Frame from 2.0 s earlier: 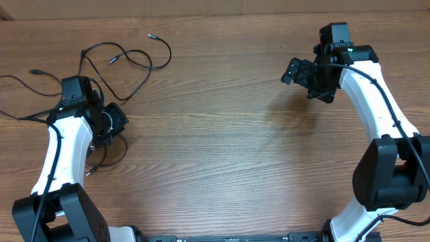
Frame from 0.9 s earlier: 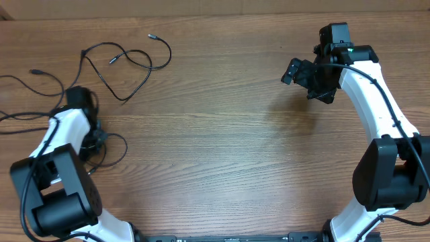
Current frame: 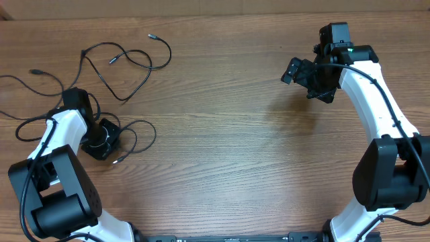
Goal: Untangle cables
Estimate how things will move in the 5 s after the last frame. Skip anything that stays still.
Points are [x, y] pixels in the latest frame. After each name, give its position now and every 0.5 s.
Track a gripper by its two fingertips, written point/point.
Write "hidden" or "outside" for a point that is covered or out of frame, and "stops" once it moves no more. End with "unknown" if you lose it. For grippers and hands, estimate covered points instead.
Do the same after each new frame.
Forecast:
short black cable with white tag: [118, 137] [120, 136] [117, 136] [105, 138] [94, 139] [82, 141] stops
robot's left gripper: [118, 148]/[118, 148] [122, 124]/[122, 124] [119, 135]/[120, 135] [74, 159]/[74, 159] [85, 131]/[85, 131] [115, 102]/[115, 102] [83, 161]/[125, 148] [77, 194]/[122, 183] [78, 229]/[124, 222] [71, 197]/[118, 192] [102, 142]/[139, 137]
robot's right gripper: [284, 79]/[312, 93] [284, 79]/[312, 93] [284, 80]/[312, 94] [284, 80]/[312, 94] [284, 80]/[312, 94] [307, 73]/[339, 89] [343, 41]/[378, 61] outside/[421, 18] [369, 9]/[405, 23] [391, 42]/outside [417, 80]/outside

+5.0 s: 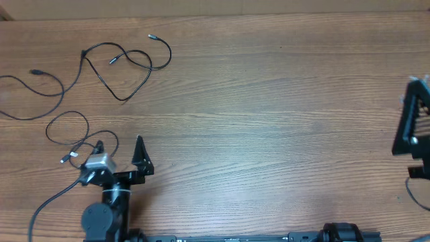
robot's left gripper: [102, 142]/[139, 137] [111, 144]/[146, 140] stops
robot's right gripper: [417, 80]/outside [426, 99]/outside outside outside [409, 187]/outside [374, 114]/[407, 124] [347, 115]/[376, 128] [339, 127]/[366, 137] [328, 131]/[357, 140] [323, 131]/[355, 136] [318, 134]/[355, 134]

